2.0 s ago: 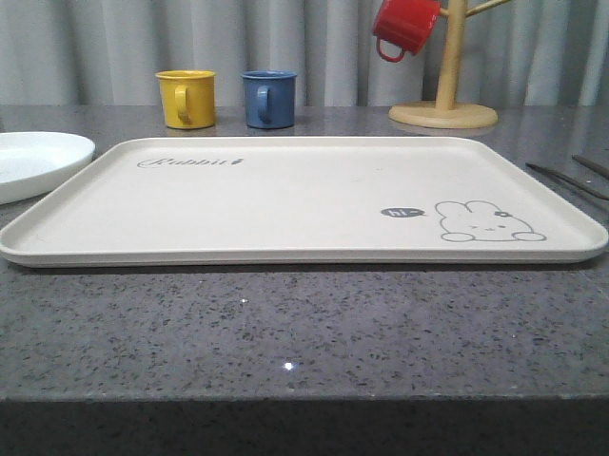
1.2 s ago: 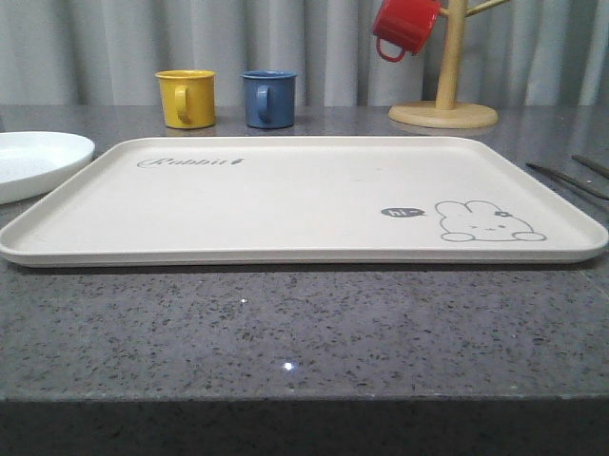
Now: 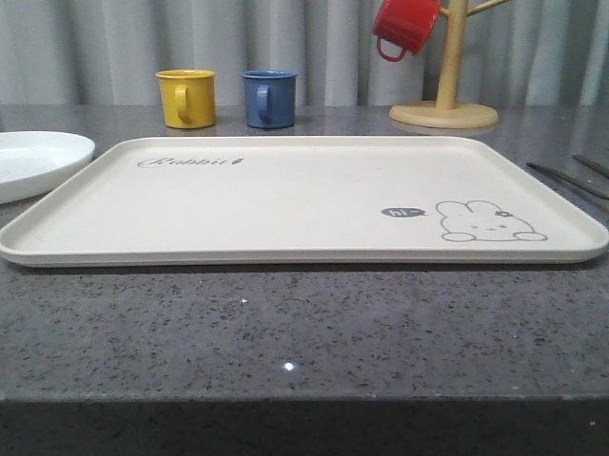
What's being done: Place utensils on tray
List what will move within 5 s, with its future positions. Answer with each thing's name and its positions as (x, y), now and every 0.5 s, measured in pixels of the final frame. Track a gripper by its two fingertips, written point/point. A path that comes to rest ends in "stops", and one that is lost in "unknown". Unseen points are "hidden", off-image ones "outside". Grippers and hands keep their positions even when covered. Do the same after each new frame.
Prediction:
white plate: (0, 168) (0, 168) (0, 168) (0, 168) (0, 168) (2, 170) (17, 98) (149, 155) (188, 192) stops
robot's left gripper: outside outside outside outside outside outside outside (90, 109)/(91, 109) (108, 161)/(124, 157) (119, 51)/(148, 49) outside

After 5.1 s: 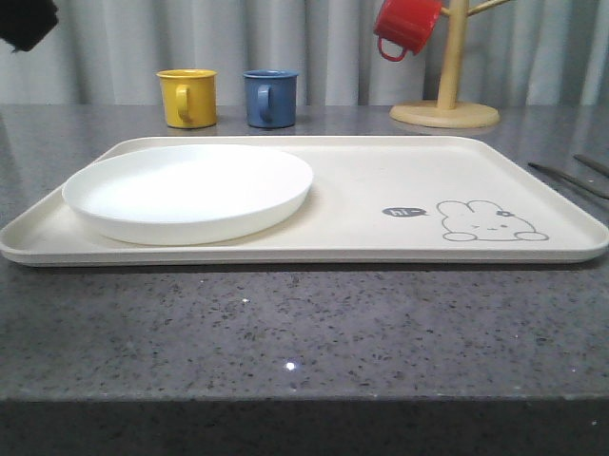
metal fork: (592, 192) (592, 192) (592, 192) (592, 192) (592, 192) (592, 192) (590, 190) (503, 165) (423, 158) (379, 191) (379, 198)
robot's left gripper: outside/(26, 7) outside outside outside outside outside outside outside outside outside outside
robot's right gripper: outside outside outside (593, 181)/outside (600, 193)/outside (597, 192)/outside outside (551, 102)/(562, 102) (417, 152)/(428, 153) (377, 180)/(387, 182) (395, 131)/(430, 133)

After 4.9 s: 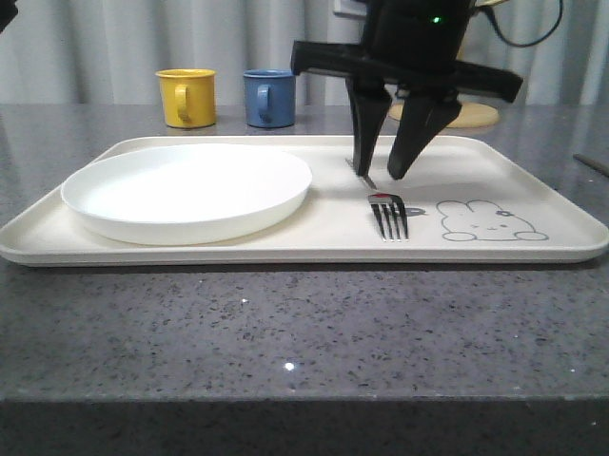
pair of metal chopsticks: (607, 173) (607, 173) (607, 173) (607, 173) (594, 170) (521, 165) (437, 191) (428, 199) stops
robot's right gripper: (371, 164)/(404, 168) outside outside outside outside (531, 159)/(551, 163) (445, 187)/(462, 194) (457, 152)/(490, 164) outside outside outside

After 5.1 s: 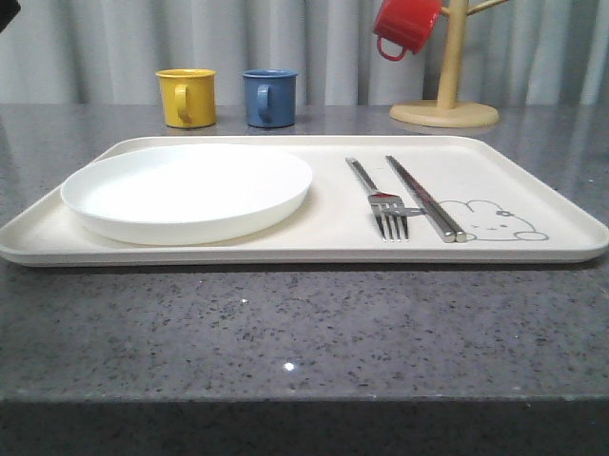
metal spoon: hidden hidden (584, 108) (497, 164) (484, 198) stops
robot's right gripper: outside outside (593, 97)/(603, 97) (485, 162)/(494, 165) (476, 167)/(510, 175) (603, 44)/outside outside outside outside stops

